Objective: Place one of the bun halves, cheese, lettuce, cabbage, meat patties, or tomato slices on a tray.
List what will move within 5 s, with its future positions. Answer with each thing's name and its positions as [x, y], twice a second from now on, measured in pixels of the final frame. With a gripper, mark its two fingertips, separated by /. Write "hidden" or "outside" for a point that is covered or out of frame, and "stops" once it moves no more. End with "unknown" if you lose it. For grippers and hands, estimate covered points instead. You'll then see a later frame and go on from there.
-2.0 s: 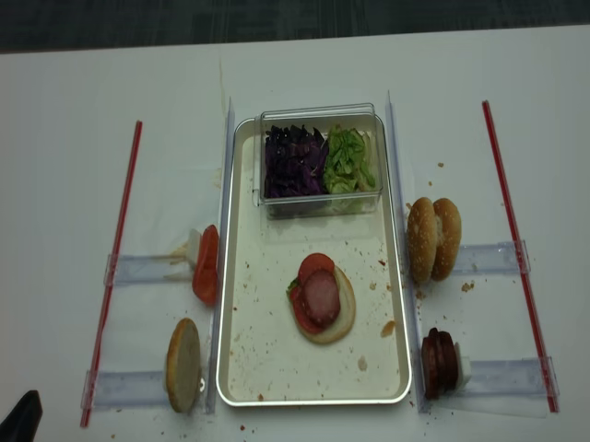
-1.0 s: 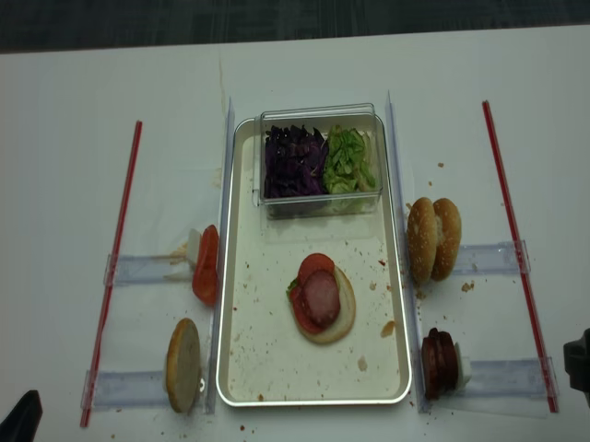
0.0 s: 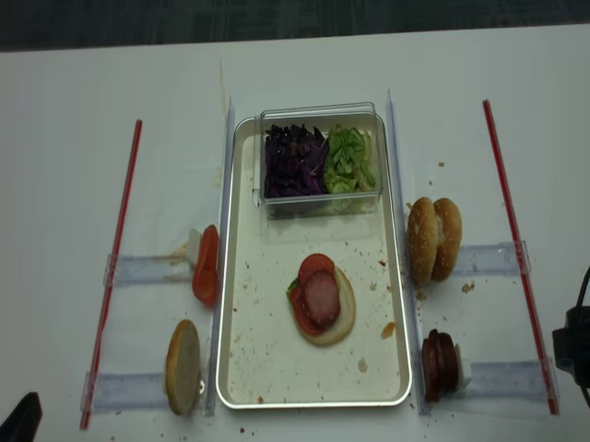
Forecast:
sesame bun top: [422, 240] [422, 240] [422, 240] [422, 240] [422, 240] [422, 240] [422, 240] [421, 241] [419, 237] [416, 225] [388, 233]
right gripper: outside outside [518, 227]/[581, 229] [513, 215]/[574, 217] [442, 221]/[502, 214] [392, 239]/[450, 232] [384, 248]/[443, 241] [390, 255]/[436, 249] [408, 252]/[429, 250] [405, 238]/[427, 236] [379, 246]/[400, 242]

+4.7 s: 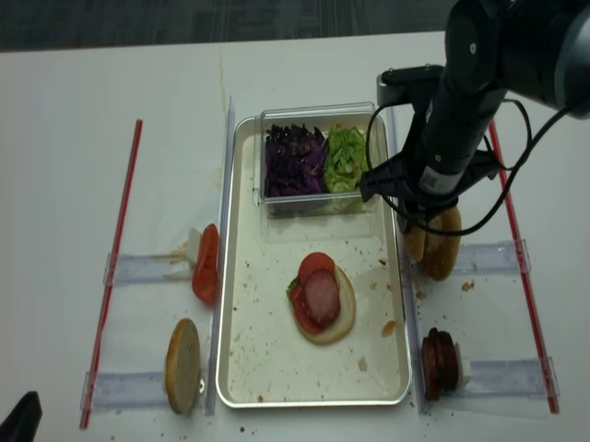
sesame bun top: [415, 219] [367, 244] [302, 230] [305, 265] [308, 283] [315, 293] [323, 298] stops
right gripper: [404, 232]/[426, 229] [359, 257]/[380, 252] [298, 242]/[318, 239] [302, 278]/[323, 271] [304, 295]/[325, 288] [311, 304]/[333, 297] [313, 314]/[351, 307] [318, 318]/[365, 310] [321, 306]/[369, 296] [317, 277]/[352, 267] [332, 246]/[350, 240]

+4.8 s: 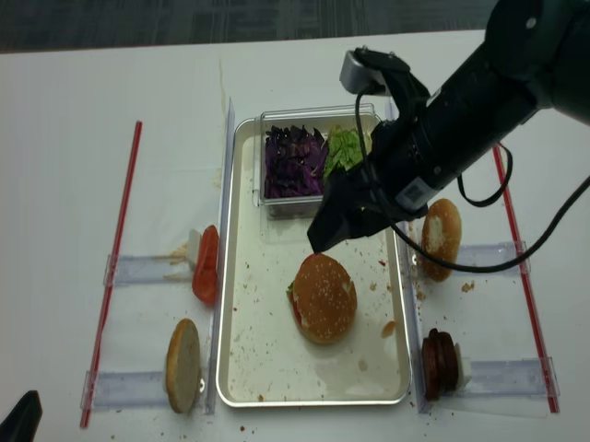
right gripper: [315, 251]/[326, 246] [357, 237]/[386, 232] [399, 228]/[419, 226] [441, 200]/[459, 195] [474, 205]/[493, 197] [506, 211]/[526, 200] [530, 258]/[551, 249] outside outside outside outside

